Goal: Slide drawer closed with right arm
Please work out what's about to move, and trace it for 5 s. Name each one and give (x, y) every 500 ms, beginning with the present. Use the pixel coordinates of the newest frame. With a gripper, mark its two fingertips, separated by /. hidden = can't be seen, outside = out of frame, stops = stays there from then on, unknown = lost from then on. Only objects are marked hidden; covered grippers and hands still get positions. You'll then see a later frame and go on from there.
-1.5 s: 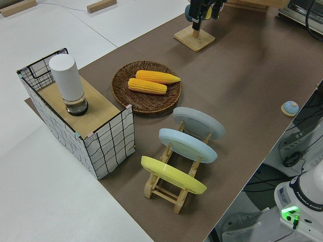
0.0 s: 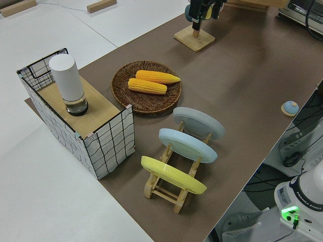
right gripper: outside outside outside outside outside outside (262, 9)/(265, 9) (258, 7)/(261, 7) (255, 5)/(258, 6) outside outside

